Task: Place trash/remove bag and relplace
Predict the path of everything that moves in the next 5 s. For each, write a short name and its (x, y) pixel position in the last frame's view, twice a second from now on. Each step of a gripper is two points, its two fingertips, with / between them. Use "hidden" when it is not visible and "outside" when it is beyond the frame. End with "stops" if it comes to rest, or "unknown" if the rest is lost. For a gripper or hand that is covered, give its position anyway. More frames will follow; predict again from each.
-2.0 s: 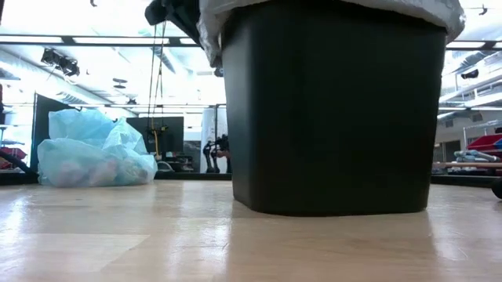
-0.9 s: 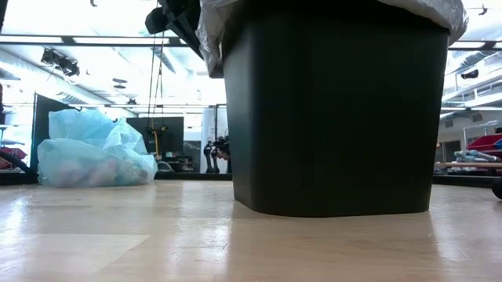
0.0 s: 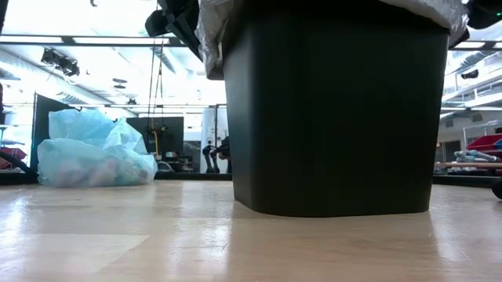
black trash bin: (335, 100) (335, 100) (335, 100) (345, 100) (352, 100) stops
white trash bag with patterned hem: (330, 17) (330, 17) (333, 19) (343, 21) (350, 20) (344, 16) (338, 13) (340, 17) (338, 26) (338, 31) (339, 33)
left gripper: (206, 63)/(210, 60) (206, 63)/(209, 60) (209, 66)/(213, 63) (216, 68)/(220, 65) (221, 55)/(224, 52) (201, 49)/(209, 40) (183, 40)/(199, 25) (184, 86)/(200, 69) (189, 129)/(208, 115) (186, 137)/(206, 124) (207, 84)/(225, 60)
right gripper: (446, 50)/(438, 41) (446, 51)/(438, 43) (450, 49)/(444, 43) (459, 63)/(454, 57) (466, 65)/(462, 58) (468, 61)/(462, 53) (468, 56)/(461, 48) (468, 55)/(461, 47) (468, 55)/(461, 47) (471, 50)/(463, 41) (468, 51)/(462, 39)

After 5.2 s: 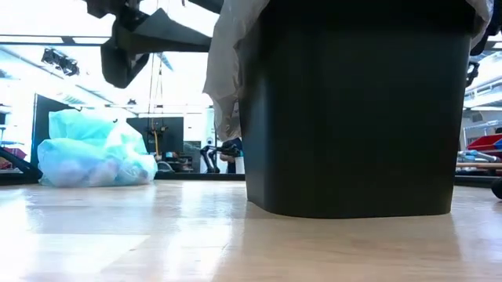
black trash bin: (351, 100) (351, 100) (351, 100) (336, 100) (333, 99) (333, 99) (335, 99) (340, 98) (342, 99) (339, 98) (331, 98)
white trash bag with patterned hem: (339, 33) (345, 38) (344, 45) (331, 48) (329, 49) (330, 49) (336, 52) (347, 55) (349, 53) (342, 54) (331, 54)
left gripper: (223, 49)/(239, 16) (234, 52)/(248, 19) (222, 149)/(242, 129) (226, 177)/(244, 157) (242, 138)/(260, 116) (260, 87)/(280, 64) (264, 85)/(282, 65) (263, 108)/(277, 92) (249, 68)/(263, 52) (190, 53)/(203, 42) (150, 46)/(163, 38)
right gripper: (466, 53)/(460, 39) (458, 61)/(455, 49) (452, 118)/(447, 106) (431, 134)/(428, 121) (435, 121)/(431, 108) (444, 104)/(441, 91) (450, 85)/(446, 75) (457, 44)/(454, 39) (461, 6)/(458, 1) (432, 17)/(429, 9) (390, 34)/(385, 24)

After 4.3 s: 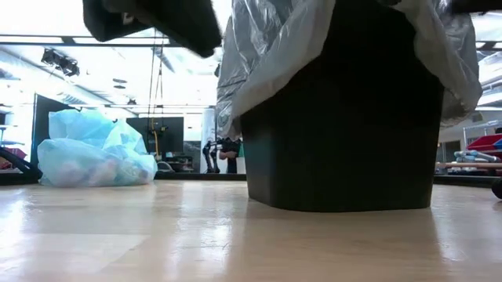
black trash bin: (342, 99) (334, 98) (326, 97) (322, 97) (322, 97) (324, 97) (330, 97) (334, 97) stops
white trash bag with patterned hem: (346, 53) (335, 54) (325, 55) (323, 58) (332, 58) (347, 53) (359, 54) (359, 67) (344, 78) stops
left gripper: (206, 56)/(219, 44) (166, 49)/(179, 40) (125, 43)/(138, 35) (137, 37)/(148, 27) (217, 35)/(228, 20) (289, 43)/(302, 29) (280, 64)/(292, 53) (259, 138)/(268, 132) (242, 90)/(253, 81) outside outside
right gripper: (449, 11)/(447, 3) (407, 27)/(403, 18) (364, 44)/(358, 33) (387, 98)/(374, 85) (450, 119)/(440, 104) (493, 55)/(491, 48) (500, 52)/(500, 44) outside outside outside outside

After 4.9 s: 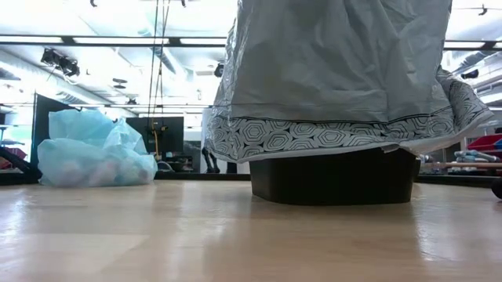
right gripper: outside outside outside (435, 11)/(431, 5) (433, 29)/(430, 22) (432, 46)/(428, 40) (430, 64)/(427, 58) (428, 64)/(425, 58) stops

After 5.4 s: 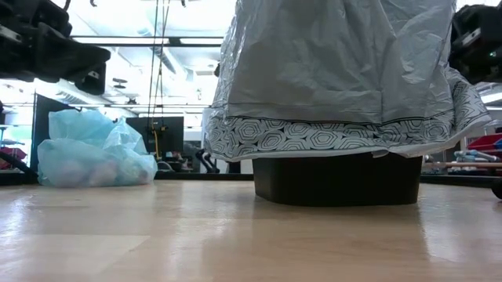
right gripper: (428, 63)/(427, 57) (430, 64)/(428, 59) (430, 67)/(428, 61) (430, 69)/(428, 63) (430, 67)/(428, 61) (425, 69)/(423, 63) stops

